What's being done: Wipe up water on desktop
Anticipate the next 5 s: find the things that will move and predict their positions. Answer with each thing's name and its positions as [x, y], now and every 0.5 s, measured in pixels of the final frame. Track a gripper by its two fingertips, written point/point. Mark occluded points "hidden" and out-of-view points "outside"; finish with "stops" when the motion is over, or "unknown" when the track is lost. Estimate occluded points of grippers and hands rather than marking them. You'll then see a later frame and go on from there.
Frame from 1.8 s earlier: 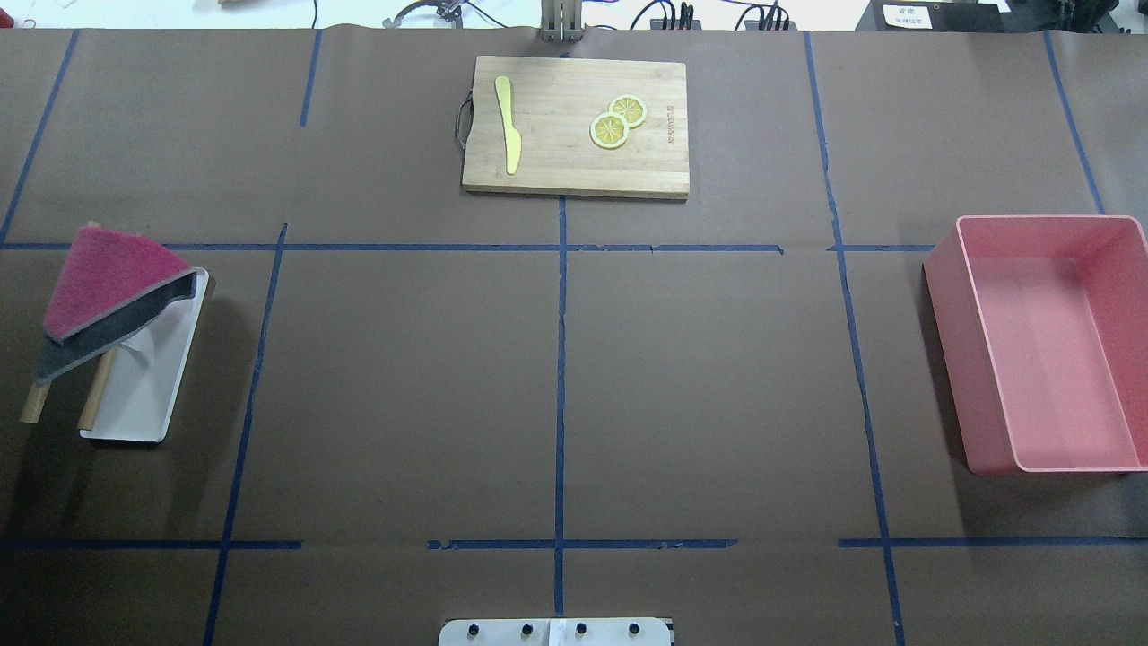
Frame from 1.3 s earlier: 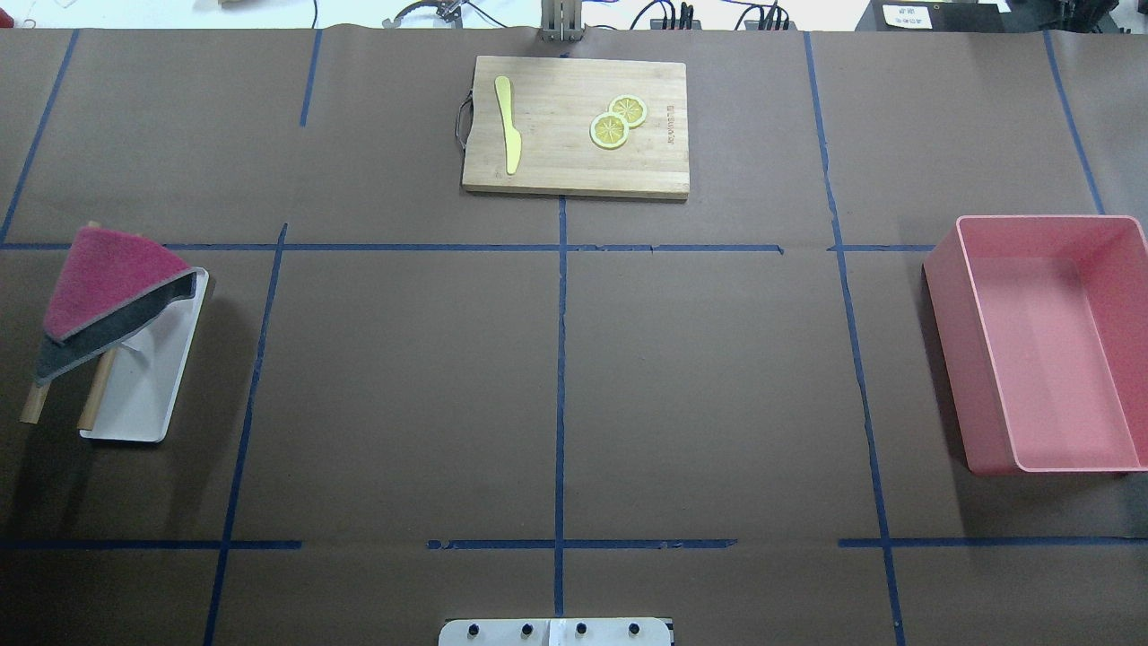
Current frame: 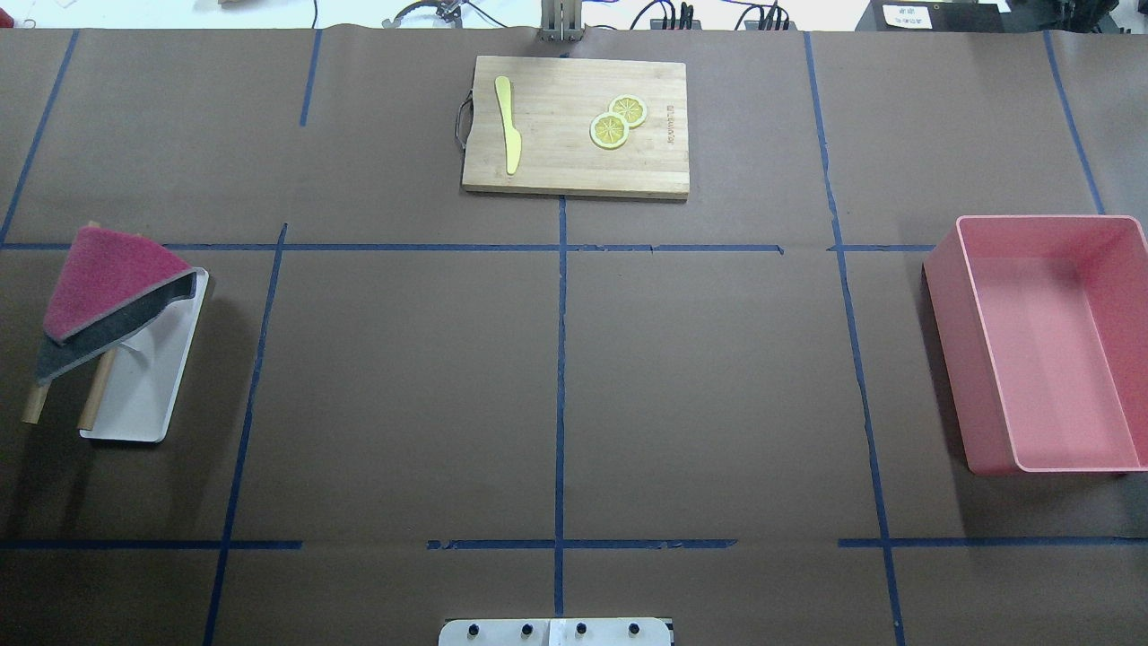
robot's left gripper: outside outside outside/[56, 272] [17, 290]/[73, 290] [28, 294]/[72, 293] [33, 296]/[71, 295] [42, 302]/[79, 302] [48, 307]/[77, 307] [49, 310]/[68, 310] [50, 310]/[63, 310] [53, 311]/[55, 311]

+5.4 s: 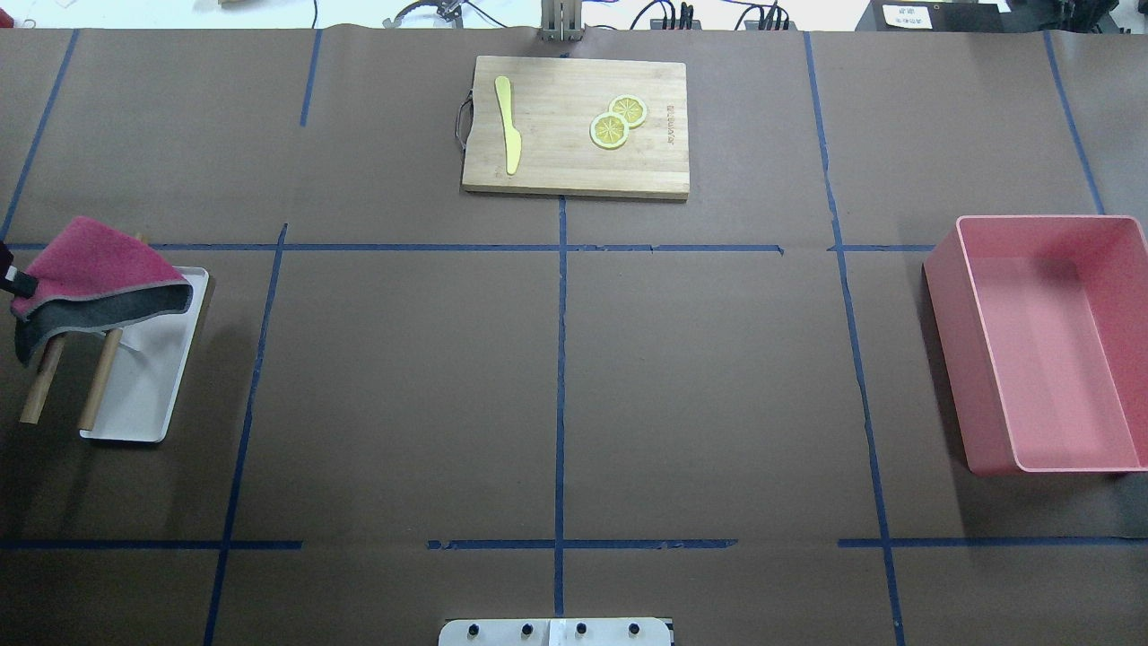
pink and grey cloth: [93, 285] [61, 251] [77, 207] [128, 151] [197, 164] [259, 170] [323, 175] [388, 181] [452, 186] [508, 227] [535, 262]
robot's left gripper: [33, 291]/[35, 291] outside outside [60, 105]/[61, 104] [150, 121]/[151, 120] [216, 132]/[217, 131] [298, 152]/[299, 150] [393, 153]/[394, 152] [473, 162]/[474, 161] [513, 194]/[514, 193] [531, 229]/[532, 227]
robot's right gripper: outside outside outside [1078, 155]/[1130, 152] [877, 150]/[933, 145] [707, 187]/[769, 170] [634, 239]/[700, 212] [585, 263]/[652, 231] [541, 288]/[608, 246] [535, 295]/[602, 250] [534, 297]/[601, 253]

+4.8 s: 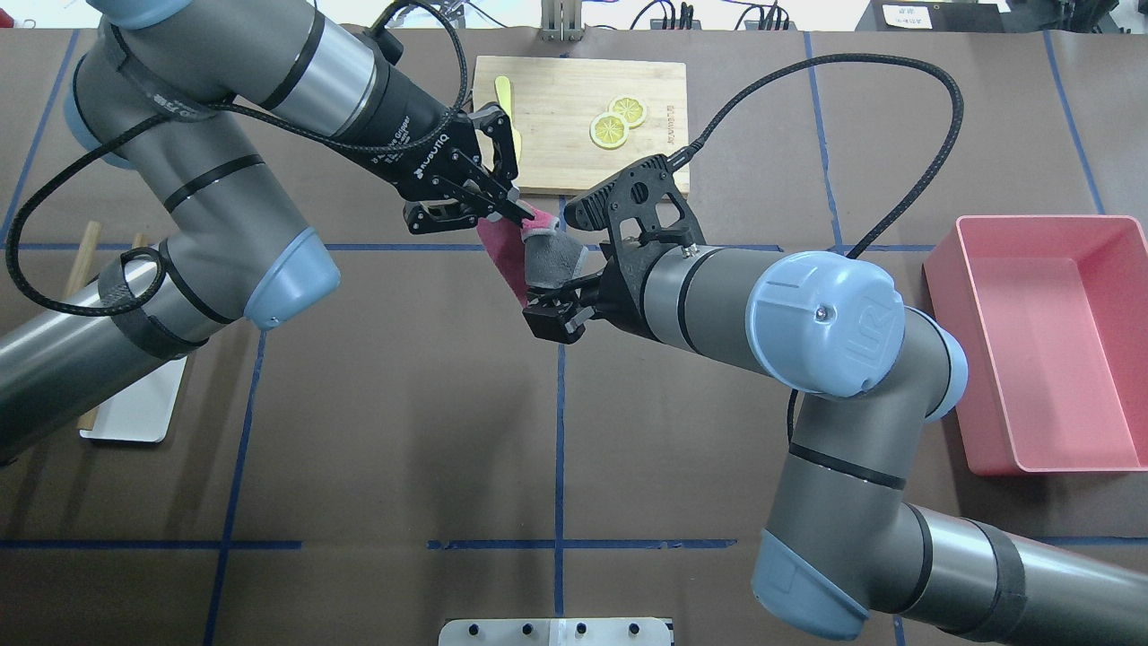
pink and grey cloth: [529, 255] [536, 265] [536, 268] [537, 273] [533, 278] [542, 307] [546, 310] [585, 331] [659, 358] [692, 366] [705, 413]
robot's left gripper: [525, 218]/[526, 216] [535, 236]/[536, 234] [534, 237]/[535, 235] [534, 237]/[535, 235] [534, 237]/[536, 235] [523, 247]/[544, 224] [492, 261]/[554, 194] [428, 194]/[486, 122] [284, 125]/[337, 67] [159, 57]/[216, 24] [48, 68]/[118, 65]
robot's right gripper: [534, 297]/[601, 252] [531, 300]/[597, 255] [526, 303]/[591, 258] [530, 295]/[575, 265] [549, 280]/[551, 278] [548, 280]/[550, 279] [550, 277]/[552, 276] [589, 302]/[591, 301] [679, 335]/[681, 334] [712, 341]/[714, 340] [735, 376]/[737, 375]

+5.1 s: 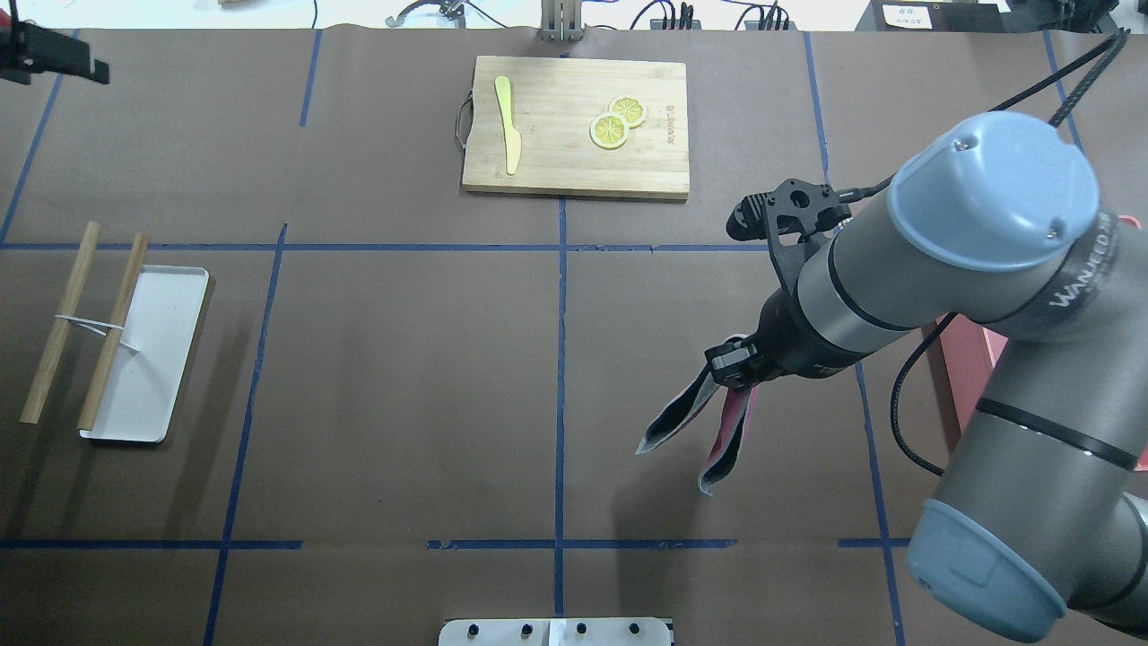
pink and grey cloth: [707, 420] [700, 437] [698, 434] [718, 412] [760, 369] [807, 325] [802, 316] [766, 362] [725, 411] [696, 443] [762, 392]
robot's left gripper: [34, 74]/[106, 74] outside/[6, 115] outside outside outside outside outside outside outside outside outside
robot's right gripper: [735, 382]/[737, 381] [731, 407]/[733, 406] [733, 405]/[736, 405] [763, 375]/[765, 375] [800, 325]/[802, 325] [833, 272]/[835, 272] [814, 280]/[815, 280] [770, 333]/[772, 333] [723, 427]/[725, 427] [742, 428]/[744, 428] [819, 347]/[821, 347]

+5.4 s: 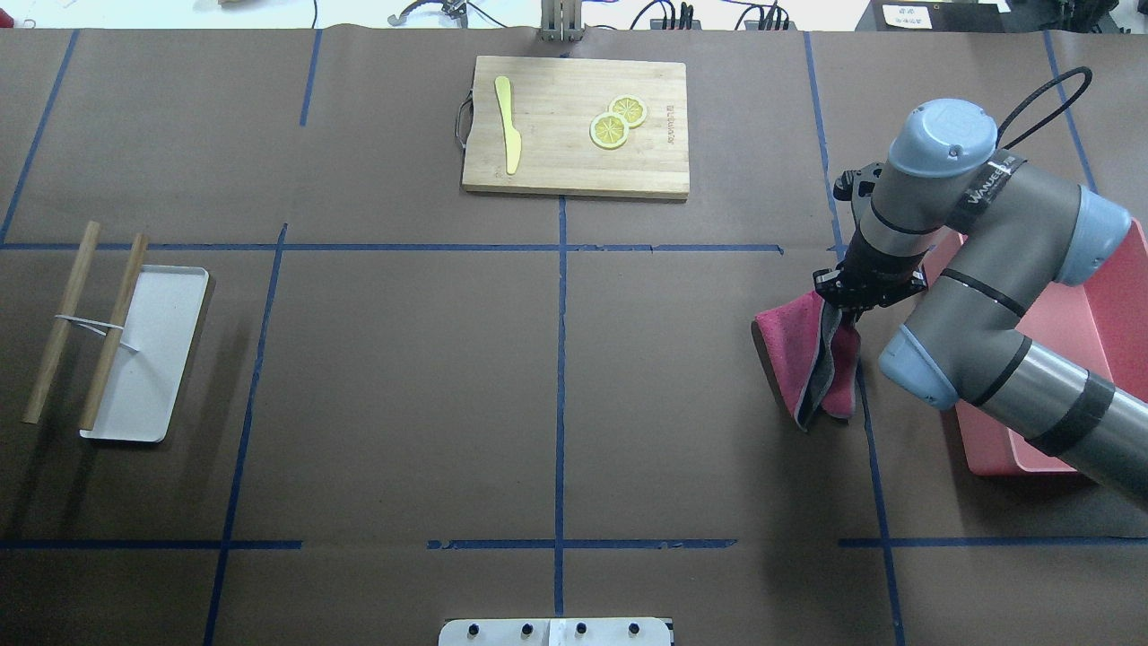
pink and grey cloth: [809, 355] [806, 360] [755, 408] [718, 428] [831, 328] [978, 267] [1080, 284] [1063, 311] [1046, 338] [1039, 350] [1039, 350]
robot's right gripper: [845, 315]/[847, 315] [815, 319]/[817, 319] [754, 387]/[756, 387] [734, 407]/[736, 407] [856, 302]/[858, 302] [1035, 230]/[1038, 230] outside outside outside outside outside

